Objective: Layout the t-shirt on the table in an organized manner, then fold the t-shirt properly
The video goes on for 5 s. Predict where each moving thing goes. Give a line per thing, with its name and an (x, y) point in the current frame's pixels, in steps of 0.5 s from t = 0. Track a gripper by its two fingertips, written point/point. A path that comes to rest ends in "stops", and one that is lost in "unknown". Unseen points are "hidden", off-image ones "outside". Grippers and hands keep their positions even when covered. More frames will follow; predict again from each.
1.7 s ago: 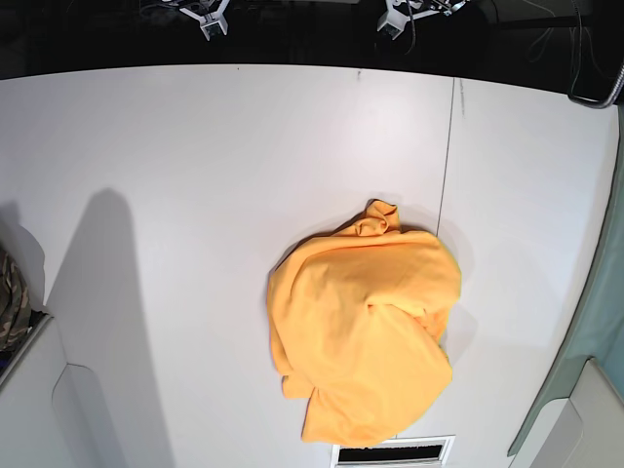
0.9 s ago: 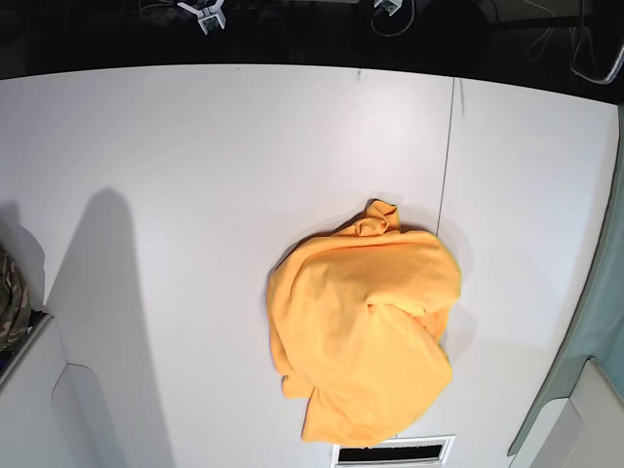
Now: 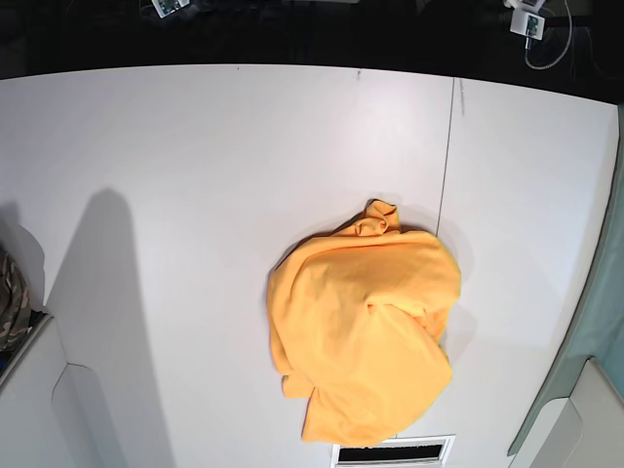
orange t-shirt: (363, 327) (363, 327) (363, 327) (356, 324) (323, 309) (290, 293) (264, 281) (267, 284) (269, 285) (266, 289) (248, 307)
robot's left gripper: (466, 25)/(464, 25) (529, 120)/(512, 110) (506, 258)/(476, 242) (444, 288)/(418, 280) (447, 318)/(446, 318) (398, 300)/(398, 299) (401, 277)/(383, 261) (406, 271)/(387, 257) stops
robot's right gripper: outside (209, 91)/(209, 92) (263, 254)/(230, 258) (332, 272)/(301, 274) (304, 335)/(303, 335) (242, 441)/(240, 441) (318, 310)/(283, 326) (225, 349)/(187, 349) (252, 331)/(219, 330) (253, 332)/(252, 332) (165, 396)/(164, 396)

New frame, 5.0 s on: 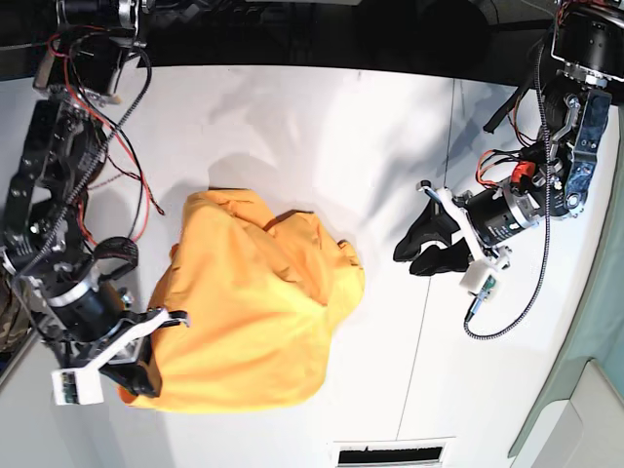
orange t-shirt: (248, 307) (214, 266) (187, 234) (187, 232) (222, 248) (234, 246) (250, 235) stops
robot's left gripper: (407, 269)/(388, 254) (400, 272)/(382, 257) (326, 308)/(301, 287) (308, 297)/(290, 284) (363, 344)/(360, 342) (425, 401)/(420, 395) (418, 343)/(393, 320) (497, 280)/(470, 266) (478, 248)/(449, 239) (467, 246)/(439, 237) (458, 244)/(431, 234)
robot's right gripper: (165, 396)/(164, 396) outside (43, 151)/(42, 150) (54, 147)/(53, 147) (52, 156)/(51, 156) (17, 188)/(16, 188) (26, 223)/(4, 212) (65, 122)/(44, 112) (83, 94)/(67, 80) (70, 101)/(52, 89) (78, 134)/(61, 122)

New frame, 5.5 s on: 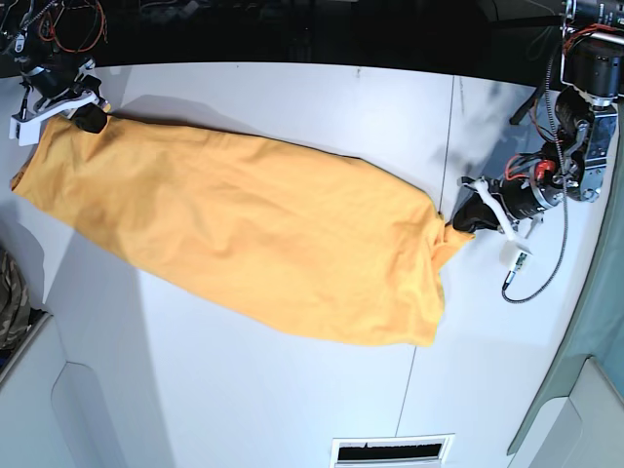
orange t-shirt: (246, 231) (244, 205) (256, 194) (256, 193) (255, 209) (255, 229) (257, 258) (257, 286) (231, 197) (244, 175) (244, 175)
robot's left gripper: (451, 233)/(450, 232) (525, 313)/(524, 312) (456, 258)/(455, 257) (466, 201)/(448, 185) (466, 187)/(446, 174) (443, 176)/(442, 175) (418, 234)/(417, 234) (476, 275)/(475, 274) (465, 164)/(464, 163) (461, 167)/(445, 150) (487, 275)/(468, 272)
robot's right gripper: (100, 135)/(99, 135) (17, 173)/(16, 173) (90, 229)/(76, 224) (56, 136)/(40, 128) (96, 119)/(75, 110) (106, 157)/(105, 157) (132, 268)/(131, 267) (70, 280)/(68, 279) (33, 147)/(31, 146) (46, 140)/(30, 132) (40, 267)/(20, 255)

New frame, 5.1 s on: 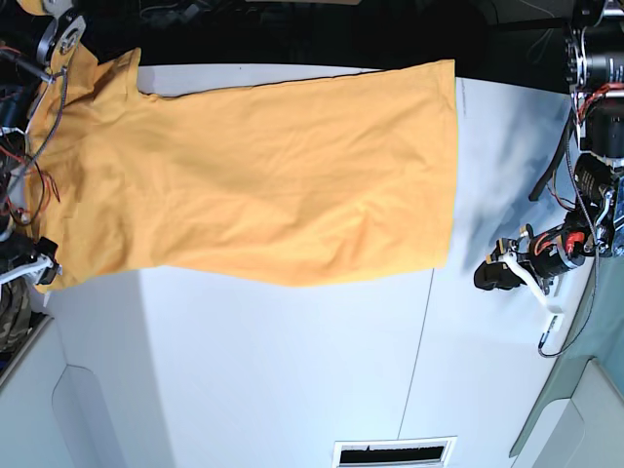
orange t-shirt: (244, 175) (244, 178) (234, 196) (238, 186) (239, 182) (232, 183) (232, 154) (234, 132) (234, 131) (234, 130) (236, 161)
robot's left gripper: (491, 283)/(473, 282) (445, 249)/(444, 249) (449, 306)/(448, 306) (474, 267)/(451, 258) (416, 246)/(415, 246) (436, 270)/(435, 269) (439, 134)/(426, 121) (450, 192)/(435, 177) (434, 238)/(415, 223) (382, 204)/(365, 186) (367, 194)/(367, 193)
robot's right gripper: (49, 280)/(29, 269) (66, 258)/(63, 256) (55, 326)/(53, 325) (52, 244)/(50, 243) (56, 240)/(54, 240) (25, 258)/(24, 258) (48, 148)/(40, 144) (32, 192)/(13, 186) (68, 228)/(48, 221) (81, 184)/(60, 178) (71, 172)/(70, 172)

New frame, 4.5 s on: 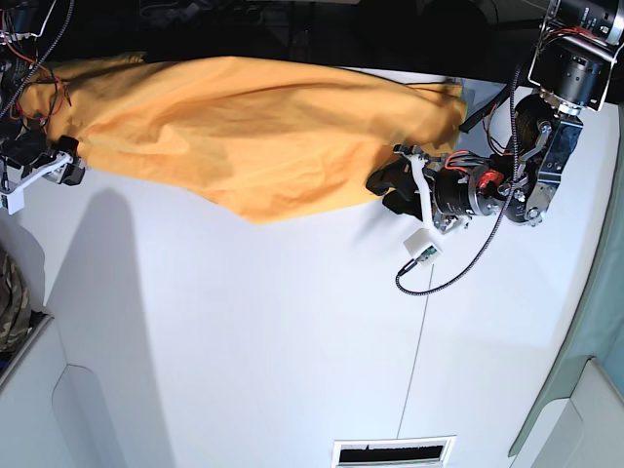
orange t-shirt: (234, 130) (236, 161) (237, 191) (239, 222) (241, 216) (242, 209) (244, 204) (245, 204) (257, 220) (265, 212) (265, 190)
robot's left gripper: (382, 204)/(365, 186) (367, 194)/(367, 193) (400, 289)/(399, 288) (440, 256)/(440, 254) (431, 210)/(419, 197) (461, 230)/(440, 218) (444, 219)/(428, 211) (445, 227)/(444, 226) (445, 235)/(444, 234) (459, 261)/(458, 260) (448, 172)/(448, 171)
robot's right gripper: (81, 184)/(60, 178) (71, 172)/(70, 172) (49, 279)/(48, 279) (19, 240)/(18, 239) (63, 179)/(46, 171) (60, 195)/(42, 187) (60, 194)/(43, 186) (35, 260)/(17, 248) (107, 242)/(105, 242) (63, 280)/(61, 279) (90, 162)/(69, 156)

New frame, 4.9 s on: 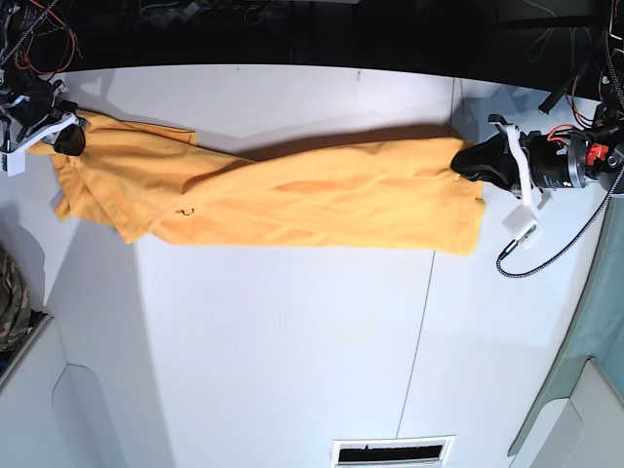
orange t-shirt: (265, 190) (265, 190) (268, 190) (272, 193) (258, 203) (240, 212) (240, 202) (242, 198) stops
robot's left gripper: (451, 169)/(450, 168) (451, 170)/(450, 169) (451, 170)/(450, 169) (450, 171)/(449, 170) (458, 199)/(456, 198) (472, 228)/(471, 227) (464, 207)/(463, 206) (464, 197)/(463, 196) stops
robot's right gripper: (81, 158)/(77, 157) (76, 225)/(55, 218) (141, 228)/(118, 226) (145, 233)/(141, 233) (117, 262)/(115, 262) (82, 236)/(80, 236) (107, 214)/(100, 213) (123, 215)/(105, 212) (127, 212)/(109, 209) (129, 216)/(108, 213) (133, 191)/(111, 191)

